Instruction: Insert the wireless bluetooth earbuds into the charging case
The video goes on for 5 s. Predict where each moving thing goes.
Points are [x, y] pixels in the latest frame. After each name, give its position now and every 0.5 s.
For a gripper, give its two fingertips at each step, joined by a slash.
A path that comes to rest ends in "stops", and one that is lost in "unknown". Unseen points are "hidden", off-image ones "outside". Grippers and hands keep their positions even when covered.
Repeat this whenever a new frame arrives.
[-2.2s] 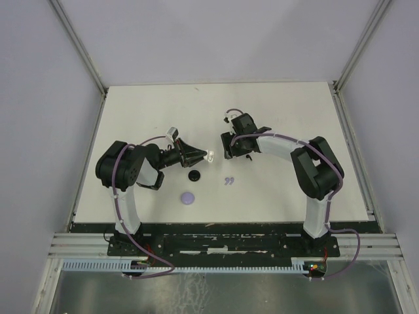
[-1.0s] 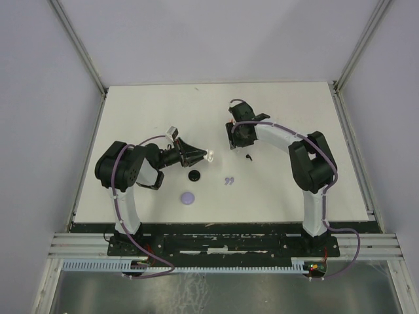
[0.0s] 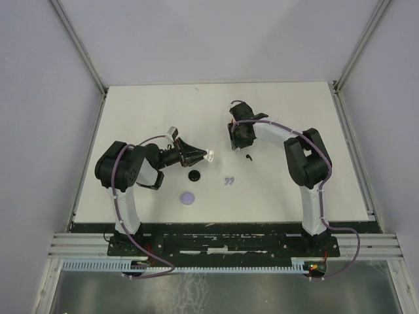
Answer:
white earbud: [238, 150] [238, 150] [238, 150] hidden hidden hidden hidden hidden hidden hidden [219, 141]
robot's right gripper: [234, 148]/[241, 147] [236, 148]/[240, 147] [237, 147]/[240, 147] [237, 129]/[239, 129] [239, 135]/[241, 135] [239, 134]/[241, 133] [225, 134]/[227, 133] [226, 135]/[229, 134] [220, 137]/[221, 136] [216, 144]/[217, 142] [217, 142]/[218, 140]

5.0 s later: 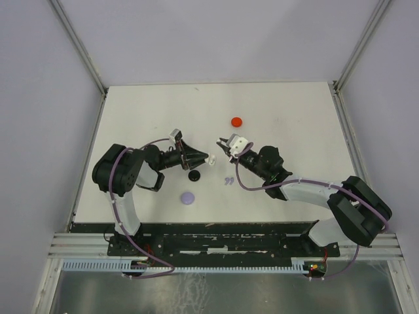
white earbud: [219, 141] [217, 146] [215, 150] [214, 153] [213, 155] [213, 156] [213, 156] [214, 156] [214, 155] stops
robot's right gripper: [217, 142]/[218, 140] [216, 147]/[217, 144] [214, 152]/[215, 149] [213, 155]/[214, 152] [212, 157]/[213, 154] [212, 158]/[213, 155] [213, 159]/[214, 156] [214, 159]/[215, 155] [215, 158]/[217, 153] [223, 154]/[228, 145] [232, 131]/[242, 124]

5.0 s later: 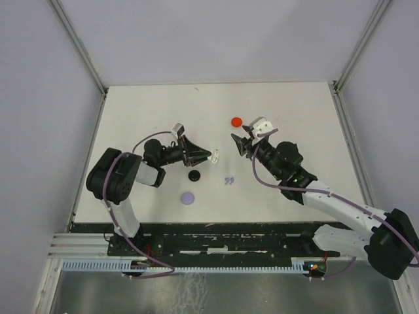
white charging case: [214, 156] [213, 158] [213, 158] [212, 161] [210, 162] [205, 156] stops
white earbud: [216, 153] [217, 146] [218, 142] [218, 142] [218, 142] [218, 142] [218, 142] [218, 142] hidden hidden hidden
robot's left gripper: [211, 156]/[211, 153] [211, 158]/[211, 156] [210, 157]/[210, 155] [208, 160]/[208, 158] [208, 161]/[209, 159] [203, 155]/[203, 153] [202, 153]/[202, 151] stops
robot's right gripper: [231, 134]/[241, 126] [231, 137]/[243, 131] [237, 140]/[251, 136] [235, 135]/[251, 131] [226, 135]/[240, 132] [215, 136]/[225, 133] [215, 140]/[224, 138] [215, 140]/[224, 138] [215, 142]/[224, 139] [217, 142]/[226, 138] [221, 144]/[230, 140]

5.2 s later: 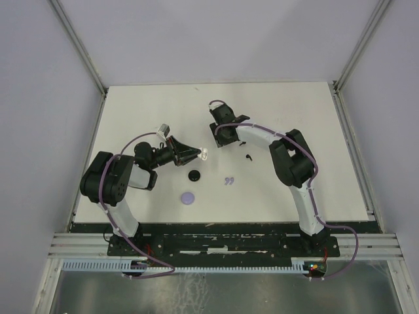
white charging case: [204, 154] [203, 154] [203, 152] [203, 152] [203, 153] [205, 155] [210, 155] [214, 156] [214, 157] stops
white earbud: hidden [219, 143] [219, 143] [219, 143] hidden hidden [226, 138] [221, 140] [218, 147] [217, 152] [217, 154]
robot's left gripper: [201, 153]/[201, 151] [201, 153]/[200, 151] [200, 152]/[200, 150] [201, 152]/[200, 150] [201, 152]/[200, 150] [202, 154]/[202, 152] [208, 156]/[208, 154] [212, 157]/[211, 154] [212, 157]/[212, 154] stops
robot's right gripper: [220, 144]/[230, 141] [214, 139]/[223, 135] [215, 143]/[223, 140] [216, 142]/[222, 140] [218, 141]/[220, 140] [224, 132]/[226, 132] [229, 137]/[231, 136] [218, 140]/[220, 138] [217, 150]/[218, 148] [216, 153]/[217, 151] [217, 156]/[218, 153]

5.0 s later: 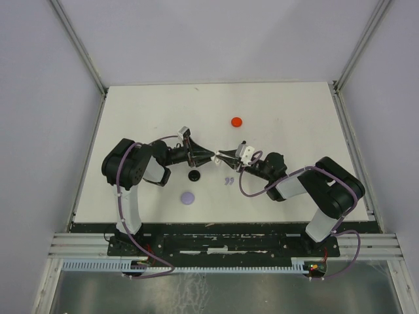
white charging case: [217, 158] [217, 157] [217, 156] [217, 155] [217, 154] [217, 154] [215, 154] [208, 154] [206, 156] stops
robot's left gripper: [215, 157]/[215, 154] [215, 156]/[215, 154] [215, 156]/[215, 153] [215, 155]/[215, 152] [215, 154]/[215, 151] [215, 154]/[215, 151] [213, 153]/[213, 150] [206, 153]/[206, 150] [203, 156]/[202, 153] stops
robot's right gripper: [217, 155]/[218, 153] [218, 156]/[219, 154] [219, 156]/[220, 154] [219, 155]/[220, 152] [219, 155]/[221, 151] [219, 155]/[222, 150] [228, 146]/[232, 142] [228, 139]/[236, 135] [221, 155]/[229, 148] [217, 155]/[223, 147] [216, 159]/[221, 151]

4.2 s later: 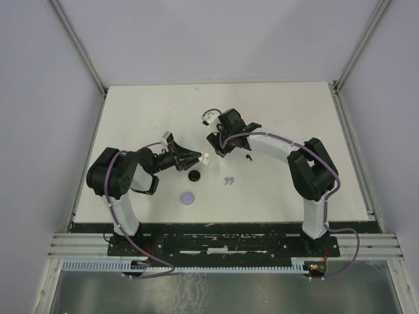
white charging case: [204, 158] [204, 158] [204, 158] [204, 158] [204, 158] [204, 158] [207, 159] [212, 159] [218, 157] [220, 154] [220, 153]
robot's left gripper: [202, 157]/[202, 155] [202, 157]/[201, 155] [202, 157]/[201, 155] [202, 157]/[201, 155] [202, 157]/[201, 155] [202, 157]/[201, 155] [202, 158]/[201, 155] [211, 159]/[210, 156] [217, 155]/[217, 153] [219, 152]/[218, 150] [219, 151]/[218, 148]
robot's right gripper: [217, 153]/[224, 146] [217, 157]/[222, 148] [216, 160]/[220, 152] [216, 160]/[220, 153] [217, 158]/[219, 154] [217, 156]/[218, 154] [229, 130]/[230, 130] [234, 120]/[236, 120] [232, 135]/[233, 135] [221, 139]/[222, 138] [219, 144]/[220, 143]

